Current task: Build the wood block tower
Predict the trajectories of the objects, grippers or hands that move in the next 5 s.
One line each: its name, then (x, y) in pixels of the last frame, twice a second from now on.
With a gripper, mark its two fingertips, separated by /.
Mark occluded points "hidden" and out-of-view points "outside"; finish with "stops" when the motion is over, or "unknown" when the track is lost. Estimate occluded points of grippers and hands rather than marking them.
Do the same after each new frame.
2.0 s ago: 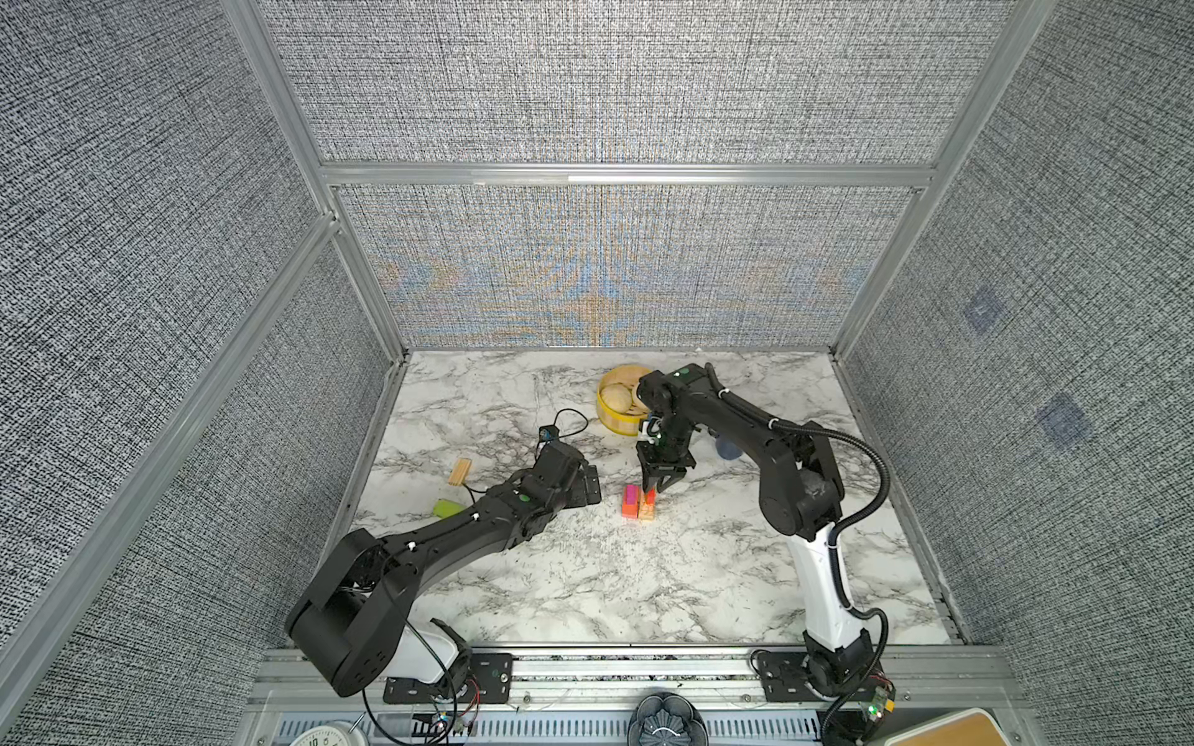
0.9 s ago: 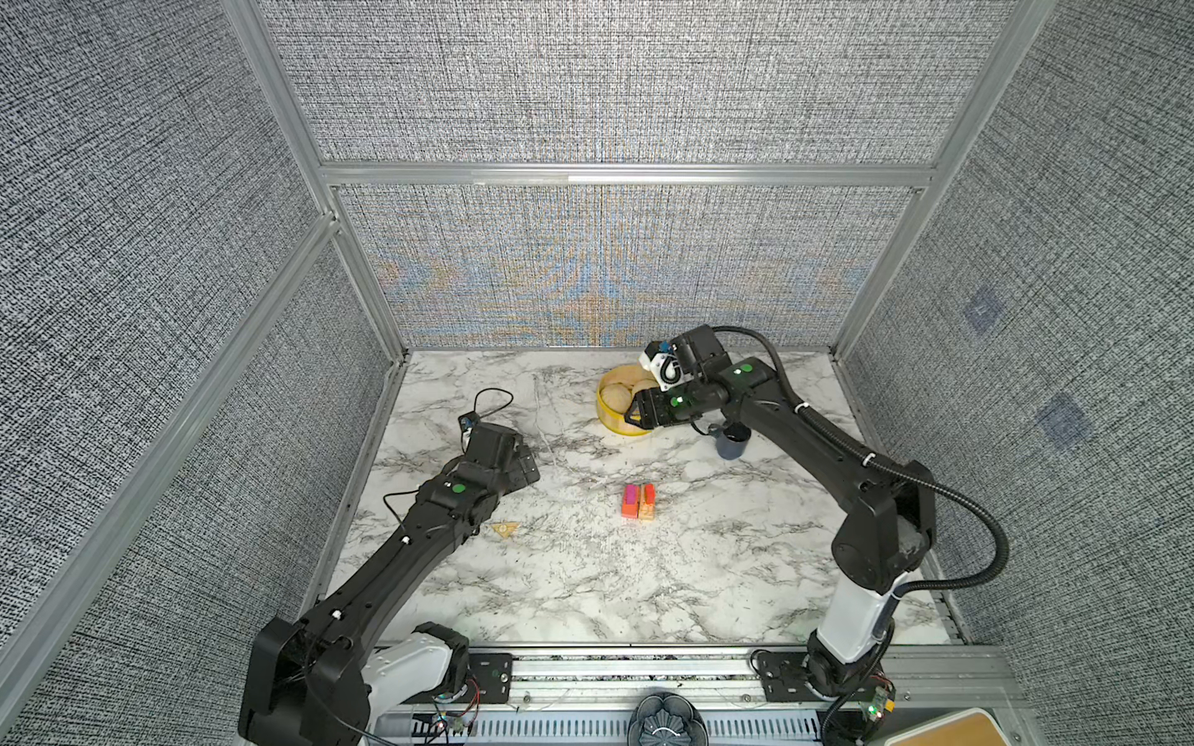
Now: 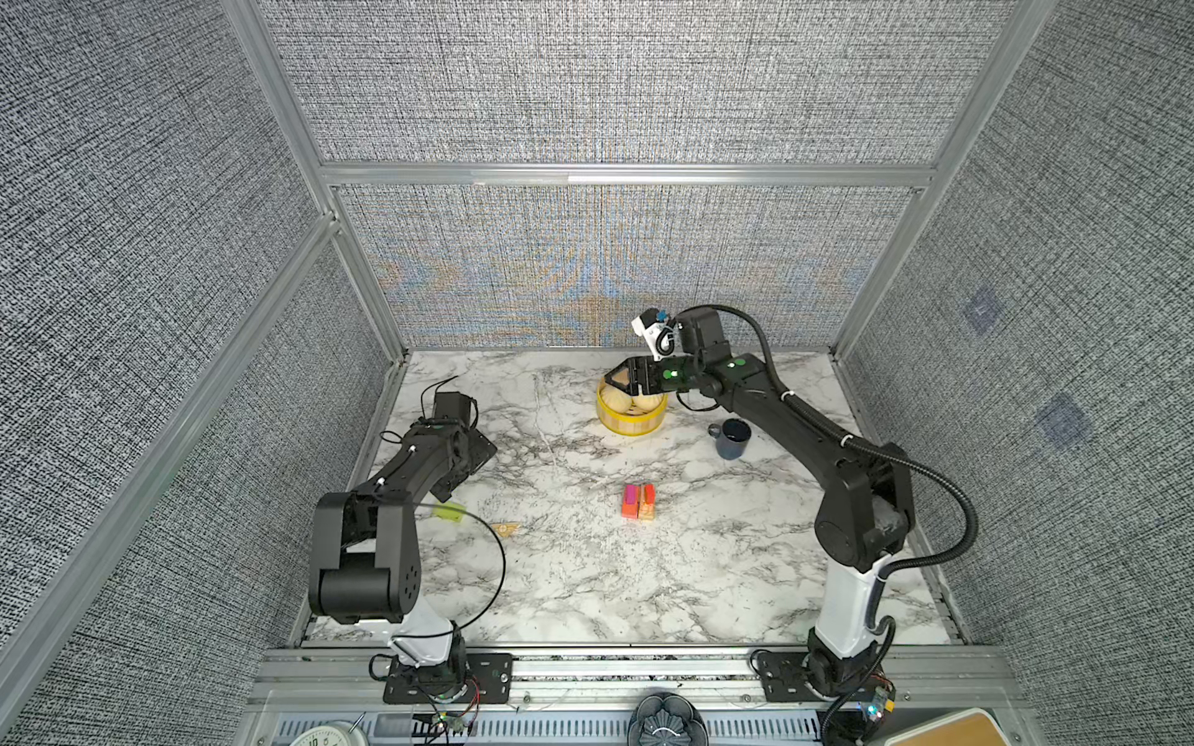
robot's left gripper: (447, 488)/(481, 455) (449, 486)/(475, 455) (444, 484)/(470, 455) (443, 487)/(467, 461) (444, 486)/(466, 463) (447, 491)/(471, 466) (447, 490)/(470, 465) (462, 475)/(485, 454) (460, 476)/(484, 454) (450, 494)/(474, 473) (436, 497)/(459, 475)

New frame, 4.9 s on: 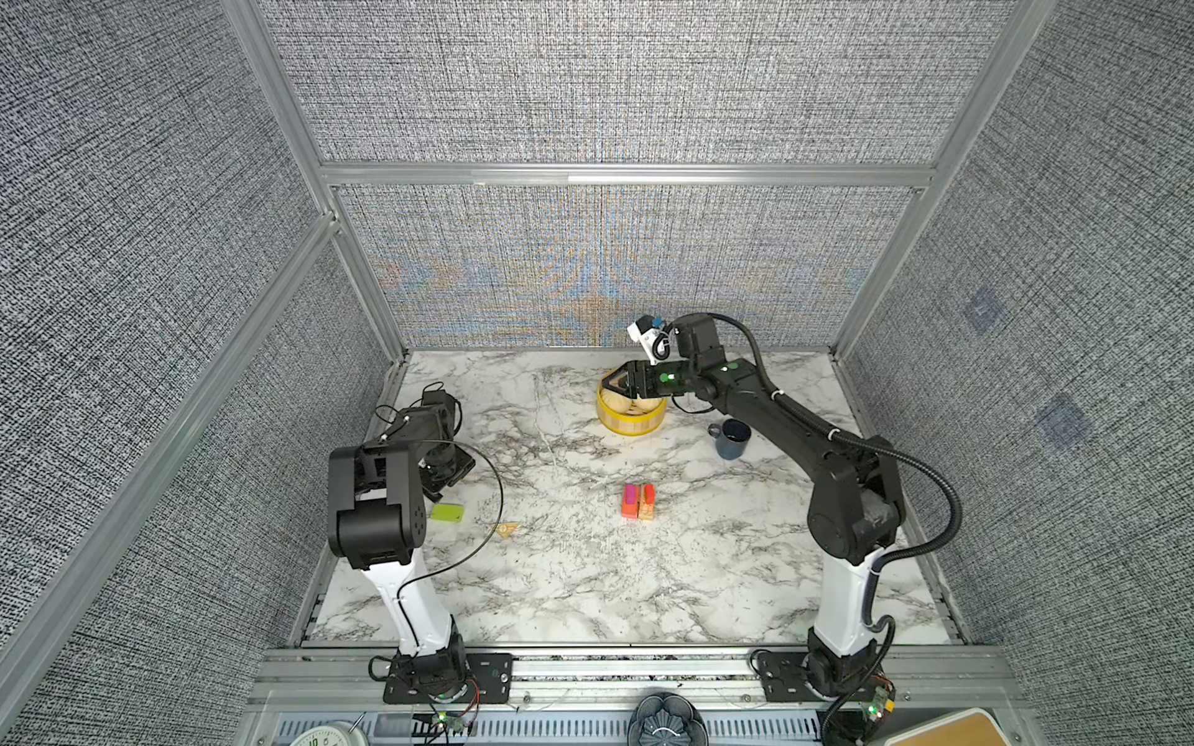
tan rectangular wood block: hidden (459, 464) (459, 464) (459, 464) (459, 464) (465, 456) (480, 435) hidden hidden hidden hidden
robot's left gripper: (437, 500)/(460, 478) (442, 470)/(468, 450) (448, 468)/(481, 449) (443, 469)/(479, 451) (442, 473)/(476, 457) (448, 470)/(472, 458) (466, 440)/(494, 431) (507, 419)/(537, 416) (548, 423)/(578, 423) (595, 433)/(625, 434) (612, 462)/(641, 465)
robot's right gripper: (603, 383)/(618, 383) (602, 385)/(618, 385) (603, 387)/(618, 387) (602, 388)/(618, 388) (602, 388)/(618, 388) (602, 388)/(618, 388) (607, 379)/(627, 379) (634, 388)/(662, 387) (661, 425)/(697, 427) (707, 447)/(748, 456) (720, 446)/(761, 461)

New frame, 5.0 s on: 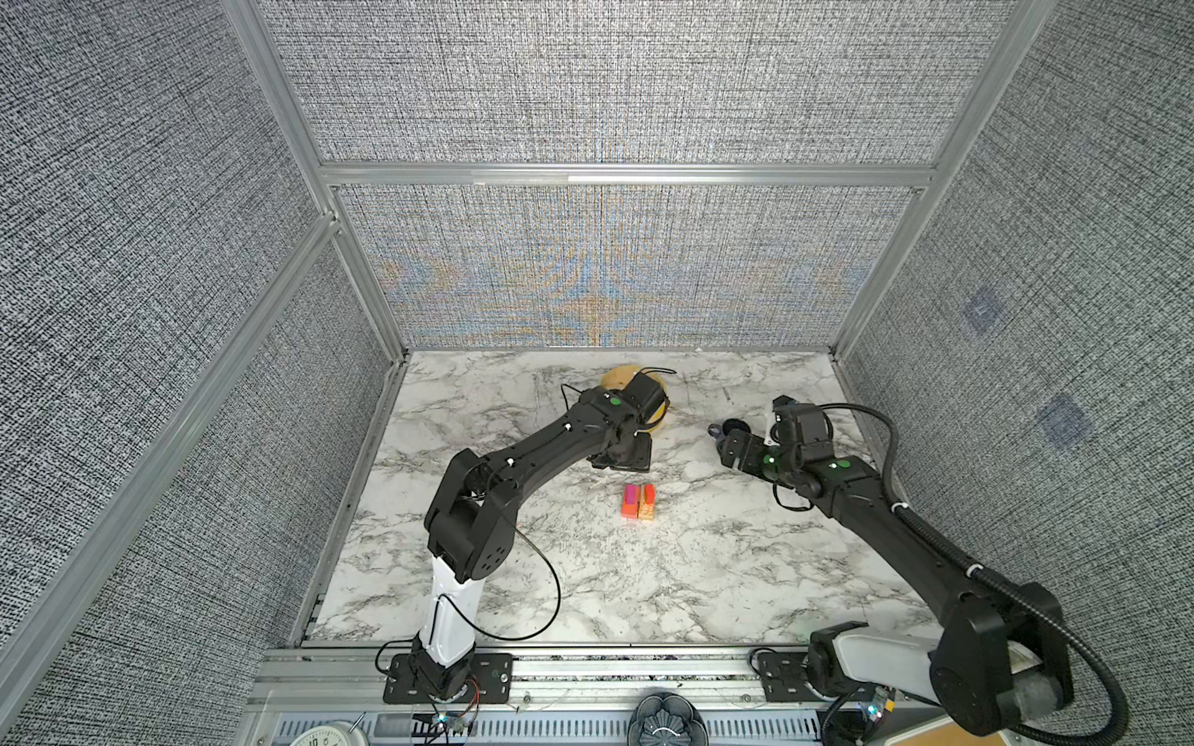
robot's left gripper: (612, 462)/(641, 465) (628, 471)/(658, 473) (630, 481)/(660, 483) (627, 484)/(658, 488) (624, 482)/(658, 485) (609, 469)/(654, 473) (525, 461)/(577, 455) (450, 507)/(500, 491) (427, 528)/(473, 504) (421, 531)/(456, 504) (437, 517)/(456, 502)
robot's right gripper: (720, 446)/(761, 461) (719, 447)/(760, 463) (717, 448)/(757, 464) (715, 450)/(754, 465) (713, 451)/(753, 466) (714, 448)/(753, 462) (674, 410)/(713, 415) (608, 384)/(644, 384) (596, 387)/(629, 385) stops

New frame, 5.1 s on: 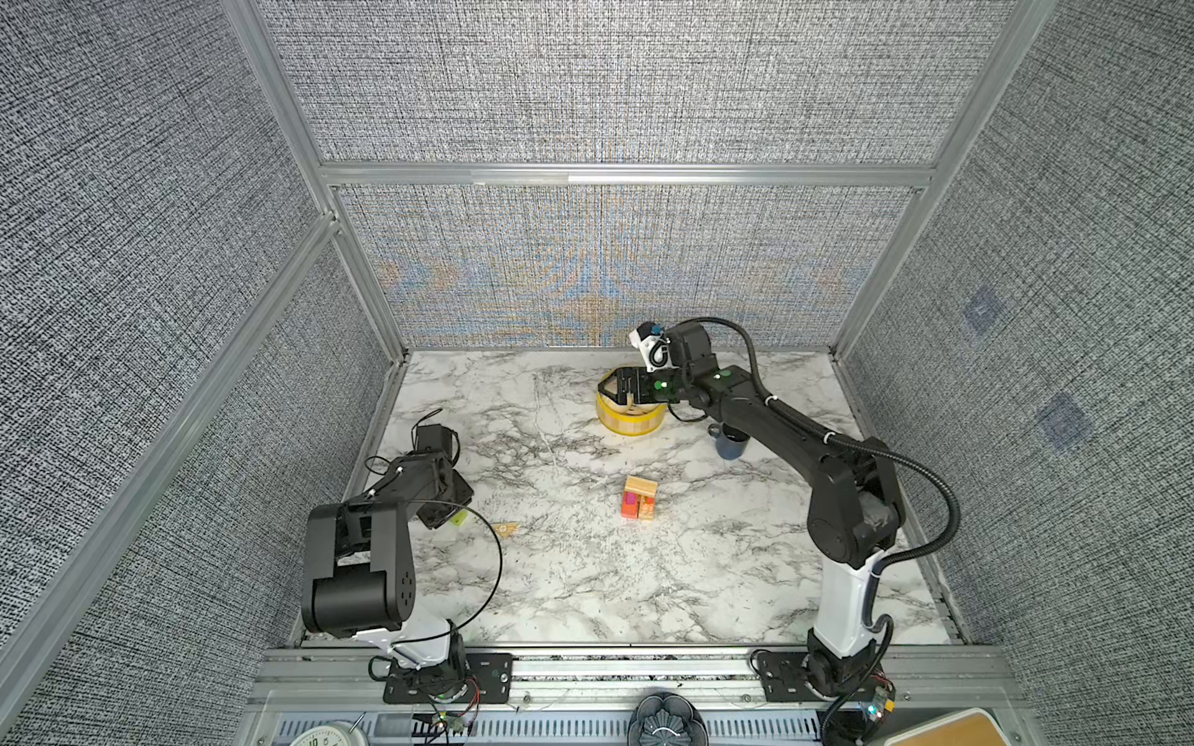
lime green block: (453, 515) (501, 502) (548, 489) (558, 488) (558, 488) (558, 487) (558, 487) hidden hidden hidden hidden
robot's left gripper: (442, 517)/(458, 505) (483, 496)/(496, 488) (545, 474)/(559, 473) (549, 484)/(576, 485) (518, 490)/(564, 488) (479, 515)/(527, 500) (462, 522)/(509, 500) stops
robot's right gripper: (600, 388)/(631, 387) (607, 386)/(639, 385) (626, 391)/(659, 392) (633, 406)/(667, 403) (610, 431)/(641, 412) (581, 467)/(602, 440) (561, 492)/(576, 458) (558, 497)/(570, 465) (558, 504)/(570, 471) (555, 505)/(564, 475) (556, 503)/(564, 480)

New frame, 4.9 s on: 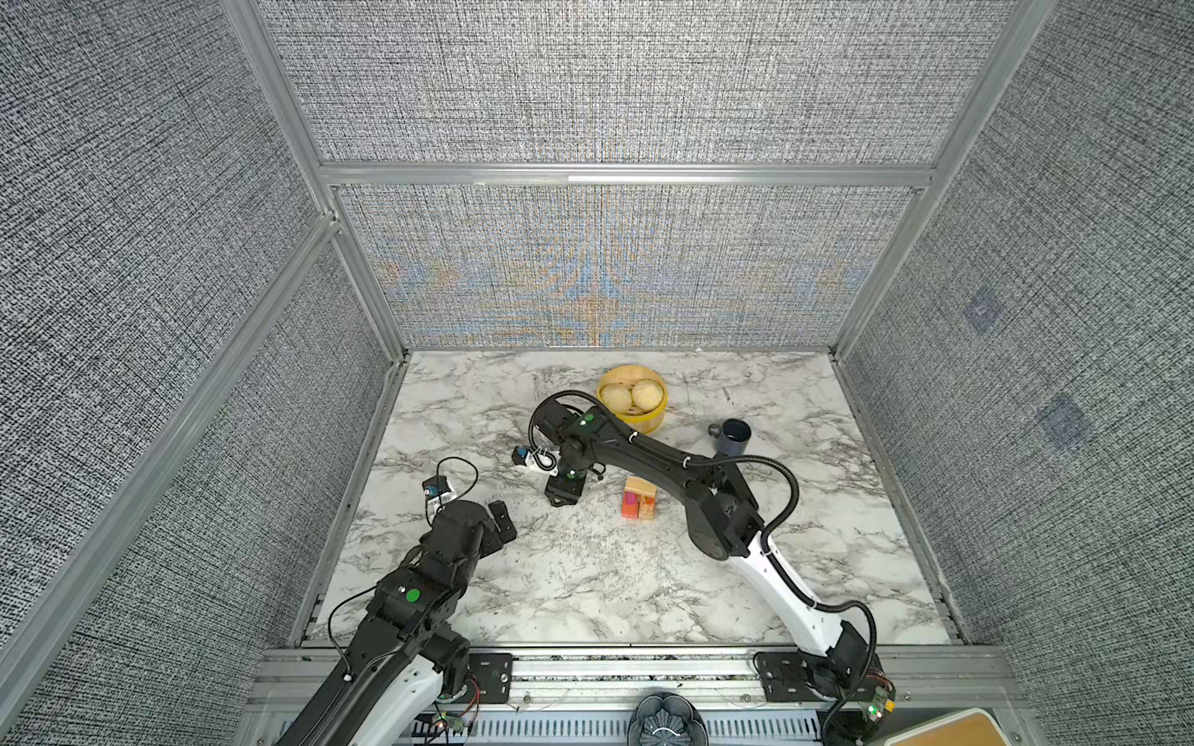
robot's left gripper: (456, 527)/(503, 505) (453, 530)/(500, 509) (465, 523)/(512, 503) (491, 499)/(537, 484) (519, 481)/(561, 467) (530, 479)/(571, 466) (532, 482)/(573, 469) (534, 483)/(575, 470) (533, 478)/(574, 465) (510, 503)/(545, 491) (485, 535)/(524, 518)
robot's right gripper: (556, 502)/(562, 479) (553, 498)/(562, 475) (556, 474)/(571, 452) (595, 457)/(619, 444) (624, 470)/(651, 464) (628, 480)/(655, 474) (629, 484)/(656, 477) (625, 487)/(657, 478) (629, 480)/(666, 469) (623, 459)/(659, 446) (594, 447)/(627, 434)

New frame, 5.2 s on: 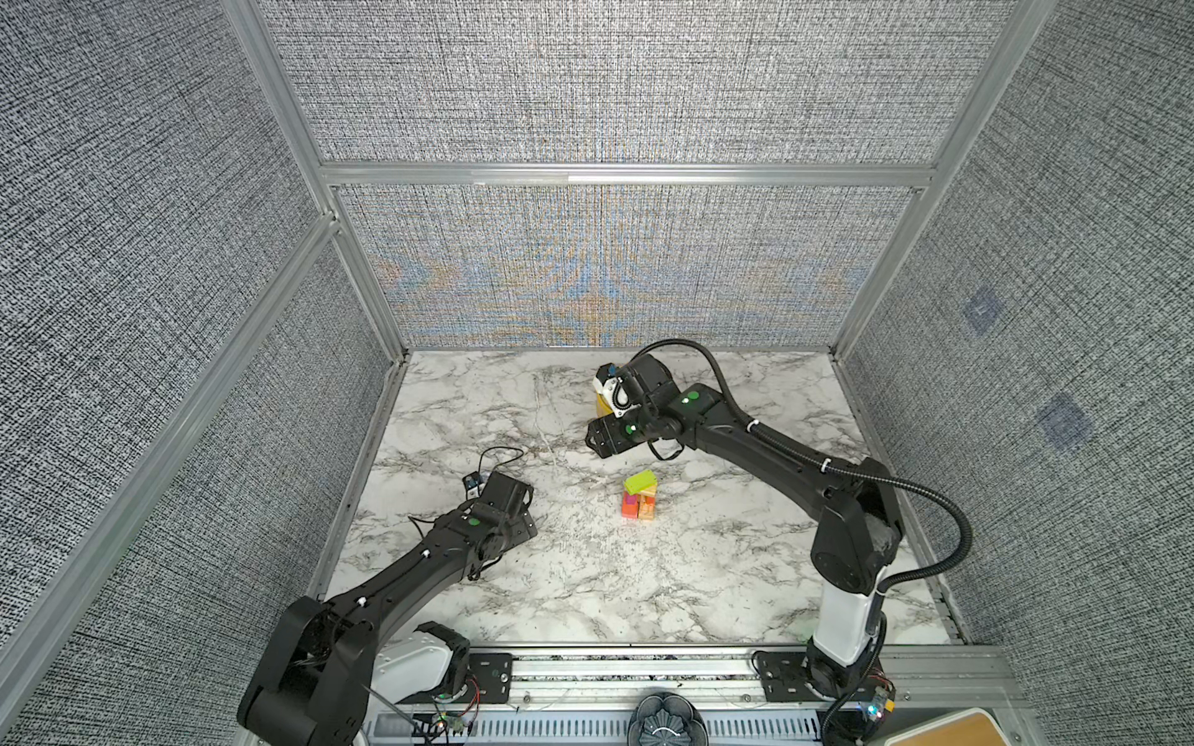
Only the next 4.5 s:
small tan wood piece: hidden hidden (506, 530) hidden hidden hidden hidden (528, 487) (529, 484) hidden
robot's left gripper: (485, 542)/(523, 522) (490, 533)/(524, 511) (502, 507)/(533, 489) (492, 515)/(521, 502) (501, 532)/(527, 520) (502, 528)/(520, 520) (511, 520)/(524, 515) (522, 486)/(536, 484) (521, 475)/(533, 479) (519, 475)/(530, 481)
robot's right gripper: (588, 442)/(620, 429) (584, 440)/(615, 427) (589, 440)/(620, 426) (593, 441)/(624, 427) (593, 440)/(624, 427) (593, 442)/(624, 428) (594, 442)/(625, 429) (611, 431)/(642, 423) (625, 422)/(654, 418) (625, 422)/(654, 419)

